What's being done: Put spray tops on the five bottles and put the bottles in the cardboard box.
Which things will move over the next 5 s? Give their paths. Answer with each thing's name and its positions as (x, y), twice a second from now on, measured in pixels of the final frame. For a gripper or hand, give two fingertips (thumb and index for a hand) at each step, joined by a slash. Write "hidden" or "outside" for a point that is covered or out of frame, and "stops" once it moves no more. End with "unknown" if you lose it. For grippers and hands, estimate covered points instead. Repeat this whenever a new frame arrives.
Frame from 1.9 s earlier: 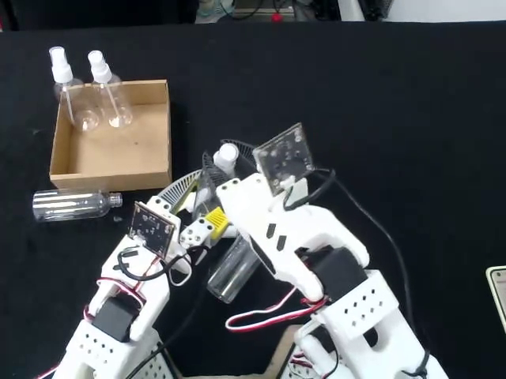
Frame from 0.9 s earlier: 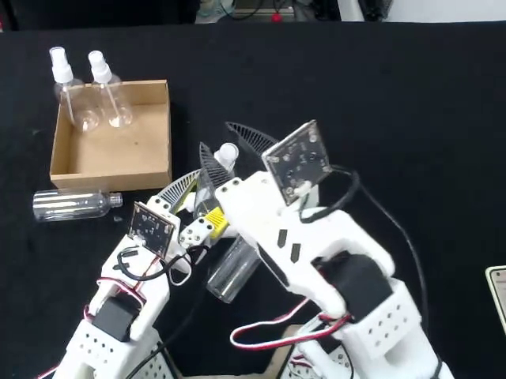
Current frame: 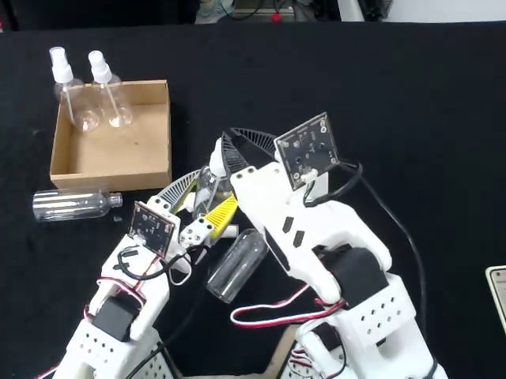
clear bottle with white spray top: (214, 181) (214, 181) (214, 181) (195, 164) (138, 144) (103, 135) (91, 132) (97, 121) (109, 108) (117, 99) (121, 97)
left gripper: (204, 169)/(242, 187) (204, 169)/(242, 187) (204, 169)/(242, 187) (179, 159)/(221, 169) (118, 137)/(165, 138) (80, 130)/(131, 124) (67, 127)/(120, 118) (74, 117)/(125, 110) (88, 106)/(134, 100) (99, 97)/(140, 91) (106, 96)/(143, 87)
right gripper: (224, 132)/(231, 129) (224, 130)/(231, 126) (260, 118)/(267, 114) (262, 162)/(269, 158) (262, 182)/(268, 178) (262, 186)/(268, 182) stops

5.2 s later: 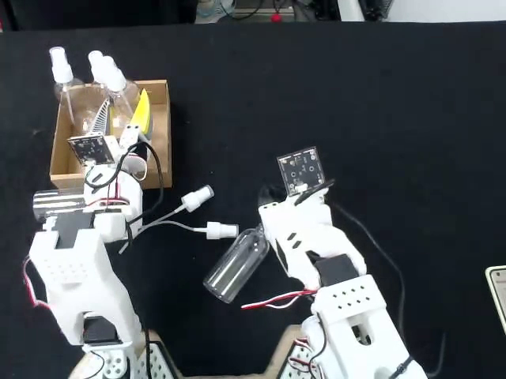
clear bottle with white spray top: (123, 98) (133, 96) (138, 95) (138, 95) (144, 98) (145, 99) (146, 103) (146, 107) stops
clear bottle with white spray top: (109, 92) (109, 92) (109, 92) (109, 92) (110, 92) (111, 93) (113, 96) (116, 99) stops
cardboard box: (112, 136) (112, 136) (113, 137) (113, 137) (113, 137) (114, 138) (115, 141) (116, 144) stops
left gripper: (108, 97)/(145, 88) (119, 95)/(154, 87) (124, 92)/(158, 86) (125, 92)/(159, 87) (128, 91)/(166, 86) (126, 96)/(166, 91) (126, 99)/(165, 94) (126, 102)/(165, 97) (123, 103)/(163, 99) (119, 111)/(160, 106) (94, 123)/(129, 117)
human hand: outside (111, 373)/(105, 363) (118, 368)/(111, 356) (121, 370)/(115, 358) (118, 370)/(112, 360) outside outside outside outside outside outside

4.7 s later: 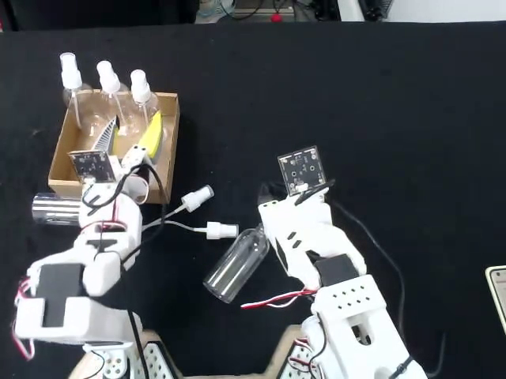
clear plastic bottle: (74, 210) (74, 210) (74, 210) (74, 210) (74, 211) (73, 214) (85, 233) (96, 249) (96, 245) (98, 244) (100, 242)
left gripper: (117, 116)/(159, 111) (79, 127)/(110, 120) (43, 143)/(63, 134) (32, 170)/(49, 164) (37, 191)/(52, 188) (36, 193)/(49, 191) (54, 219)/(64, 224) (63, 221)/(73, 229) (89, 231)/(108, 253) (93, 230)/(113, 255) (97, 230)/(119, 257)

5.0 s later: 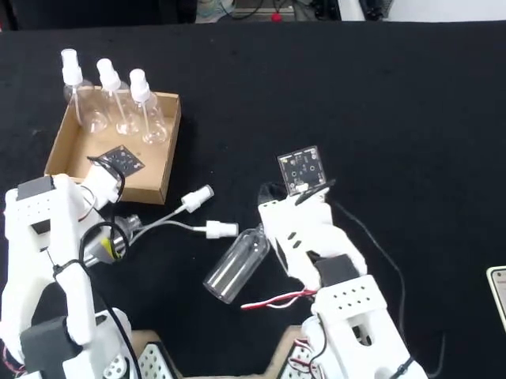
clear plastic bottle: (100, 242) (100, 242) (101, 241) (100, 246) (149, 236) (197, 227) (247, 221) (290, 221) stops
left gripper: (97, 230)/(119, 257) (96, 228)/(126, 266) (97, 227)/(130, 269) (99, 230)/(120, 263) (146, 222)/(167, 254) (192, 215)/(213, 244) (243, 209)/(266, 236) (286, 207)/(316, 232) (276, 210)/(318, 241) (254, 220)/(293, 244) (232, 229)/(268, 246)
right gripper: (262, 186)/(268, 182) (262, 186)/(268, 182) (262, 186)/(268, 182) (262, 186)/(268, 182) (320, 184)/(326, 181) (378, 181)/(385, 181) (422, 193)/(429, 194) (441, 219)/(447, 222) (436, 221)/(443, 224) (427, 219)/(434, 221) (418, 217)/(425, 218)

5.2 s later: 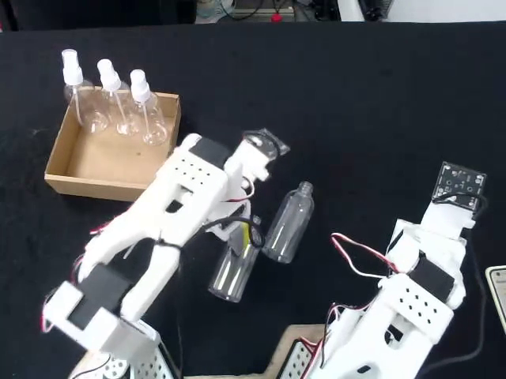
clear plastic bottle: (236, 261) (229, 257) (223, 253) (197, 264) (166, 280) (166, 279) (166, 279) (160, 268) (117, 246) (110, 240) (111, 241)
left gripper: (224, 233)/(258, 247) (222, 237)/(254, 258) (219, 239)/(246, 272) (190, 250)/(210, 282) (153, 272)/(177, 312) (161, 264)/(192, 296) (168, 257)/(200, 288) (161, 248)/(188, 271) (109, 226)/(147, 226) (95, 216)/(135, 214) (95, 218)/(134, 214)
right gripper: (414, 216)/(421, 217) (411, 219)/(418, 221) (409, 222)/(416, 223) (409, 222)/(416, 223) (396, 214)/(403, 215) (396, 214)/(403, 215) (396, 214)/(403, 215) (395, 212)/(402, 213) (289, 184)/(299, 179) (217, 192)/(232, 184) (190, 199)/(210, 189)

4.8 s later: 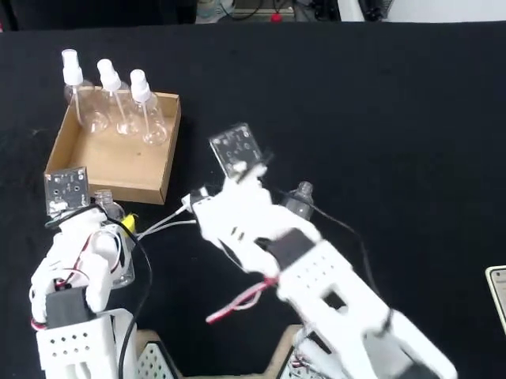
clear plastic bottle: (111, 242) (111, 241) (111, 240) (111, 239) (115, 235) (153, 209) (185, 198) stops
white spray top with tube: (181, 208) (179, 212) (179, 215) (186, 206) (211, 163) (258, 112) (232, 83) (218, 84) (218, 84) (212, 81) (197, 109)
left gripper: (95, 219)/(134, 215) (94, 218)/(134, 214) (94, 217)/(134, 213) (95, 216)/(135, 212) (99, 211)/(139, 209) (147, 185)/(187, 190) (177, 173)/(214, 187) (175, 172)/(214, 184) (172, 176)/(211, 186) stops
right gripper: (191, 197)/(210, 187) (188, 203)/(209, 192) (187, 206)/(206, 198) (190, 195)/(205, 191) (208, 147)/(226, 141) (258, 80)/(281, 81) (233, 48)/(262, 49) (216, 51)/(245, 47) (216, 51)/(245, 47) (210, 47)/(238, 44) (192, 78)/(218, 73)

